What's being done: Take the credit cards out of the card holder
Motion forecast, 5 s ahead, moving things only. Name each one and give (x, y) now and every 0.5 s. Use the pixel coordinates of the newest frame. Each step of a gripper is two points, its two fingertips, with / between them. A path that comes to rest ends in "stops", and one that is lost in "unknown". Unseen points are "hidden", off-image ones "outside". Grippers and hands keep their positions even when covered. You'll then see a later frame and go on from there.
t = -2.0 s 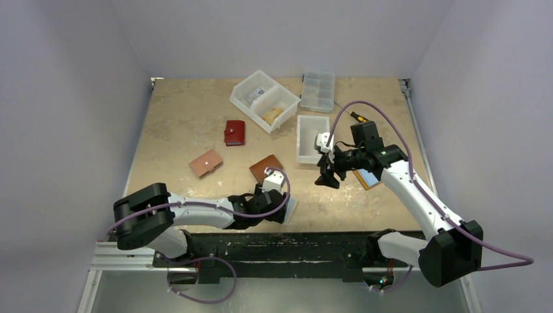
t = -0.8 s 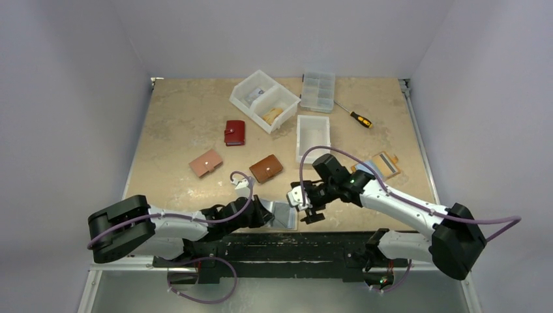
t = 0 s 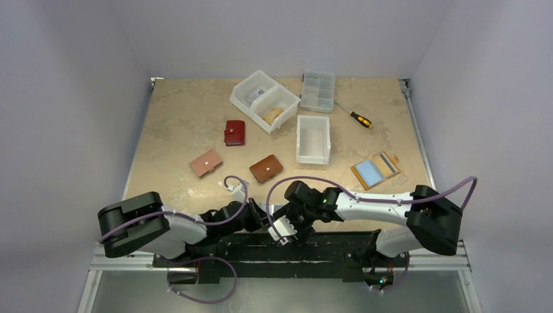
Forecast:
left gripper: (271, 218)/(270, 222) (268, 217)/(266, 222) (268, 217)/(266, 222) (267, 213)/(265, 222) (266, 208)/(264, 221) (263, 205)/(261, 222) (258, 205)/(258, 224) (255, 206)/(256, 223) stops
right gripper: (276, 219)/(290, 237) (271, 218)/(286, 235) (270, 217)/(284, 233) (270, 215)/(283, 232) (269, 214)/(279, 229) (268, 213)/(278, 228) (267, 213)/(276, 226) (264, 211)/(274, 223) stops

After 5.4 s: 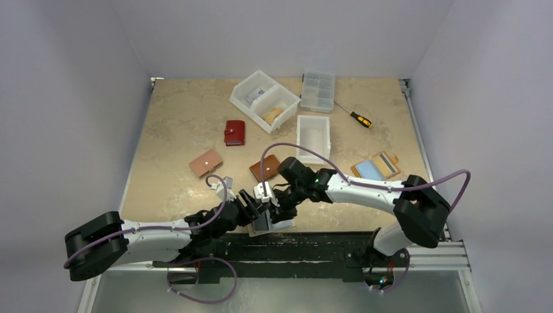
beige card holder with blue sleeves: (270, 220) (273, 210) (277, 200) (277, 197) (277, 194) (279, 195) (281, 197) (283, 199) (278, 200) (266, 203) (259, 211)
black credit card: (261, 221) (266, 210) (271, 201) (273, 200) (276, 198) (278, 199) (279, 201) (280, 202) (281, 202) (285, 199) (293, 182)
left gripper: (258, 212)/(254, 220) (265, 204)/(260, 211) (271, 197)/(266, 204) (275, 195)/(269, 202) (278, 192)/(272, 199) (279, 193)/(273, 200) (279, 194)/(272, 201) (278, 196)/(272, 202) (272, 197)/(267, 203) (264, 201)/(260, 205) (253, 206)/(250, 211)
right gripper: (270, 213)/(275, 222) (280, 199)/(284, 211) (288, 188)/(292, 202) (287, 189)/(291, 203) (286, 191)/(290, 204) (287, 193)/(290, 204) (288, 195)/(291, 203) (289, 197)/(291, 202) (289, 198)/(291, 202) (292, 195)/(293, 198) (300, 180)/(301, 182)

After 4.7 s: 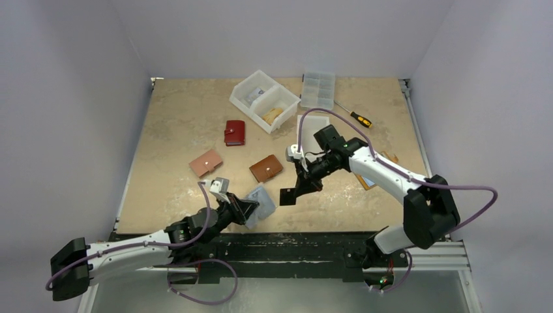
beige card holder with blue sleeves: (258, 206) (259, 216) (259, 216) (259, 216) (260, 216) (262, 218) (278, 207) (269, 200) stops
black credit card: (288, 196) (298, 170) (312, 129) (311, 136) (310, 147) (310, 147) (310, 147) (310, 147) (310, 147) hidden hidden
left gripper: (259, 203)/(256, 208) (247, 209)/(244, 214) (245, 211)/(242, 215) (245, 211)/(242, 215) (249, 210)/(245, 215) (259, 208)/(254, 214) (281, 196)/(275, 203) (256, 190)/(252, 197) (253, 185)/(245, 197) (257, 190)/(245, 203) (264, 200)/(250, 211)
right gripper: (294, 193)/(296, 195) (305, 168)/(307, 171) (319, 127)/(321, 129) (317, 134)/(319, 136) (320, 130)/(329, 134) (311, 173)/(333, 177) (304, 175)/(311, 196) (294, 197)/(301, 216) (289, 196)/(293, 210) (283, 195)/(286, 203) (280, 196)/(283, 198)

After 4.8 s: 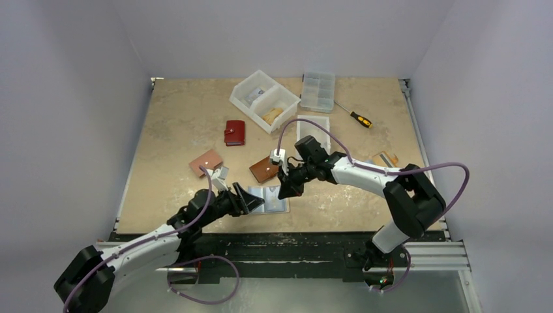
left gripper: (264, 201)/(249, 212) (266, 199)/(253, 209) (268, 198)/(257, 206) (269, 198)/(258, 206) (270, 199)/(259, 206) (267, 200)/(259, 206) (265, 201)/(258, 206) (262, 203)/(257, 207) (262, 205)/(258, 209) (270, 208)/(266, 212) (271, 207)/(266, 211)
right gripper: (279, 196)/(283, 199) (281, 194)/(284, 197) (282, 192)/(286, 195) (281, 192)/(285, 195) (279, 193)/(283, 195) (278, 194)/(282, 196) (277, 195)/(281, 197) (279, 199)/(290, 197) (281, 202)/(299, 196) (282, 203)/(301, 197) (285, 208)/(305, 200)

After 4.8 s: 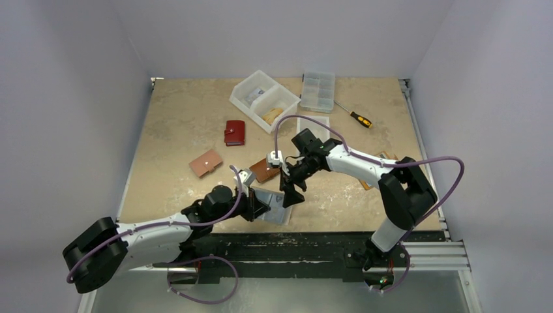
right gripper: (283, 207)/(303, 200) (286, 210)/(306, 201) (288, 212)/(308, 202) (287, 208)/(301, 201) (285, 206)/(292, 203) (286, 208)/(291, 206) (285, 206)/(289, 206) stops

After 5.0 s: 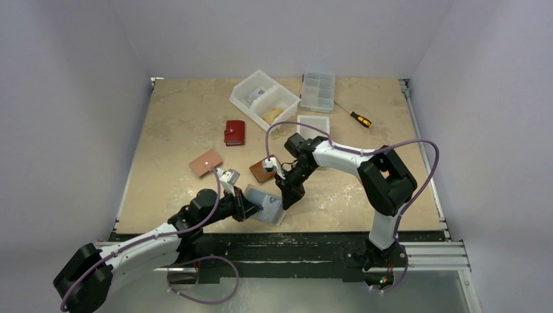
left gripper: (263, 208)/(258, 211) (261, 207)/(256, 211) (259, 206)/(253, 212) (257, 205)/(250, 212) (255, 204)/(248, 212) (253, 203)/(245, 213) (252, 206)/(245, 214) (252, 208)/(247, 215) (253, 207)/(248, 213) (254, 208)/(250, 212) (258, 207)/(254, 210)
right gripper: (283, 208)/(286, 208) (284, 207)/(289, 206) (285, 206)/(293, 203) (286, 206)/(296, 200) (288, 205)/(299, 198) (289, 204)/(302, 195) (290, 202)/(304, 193) stops

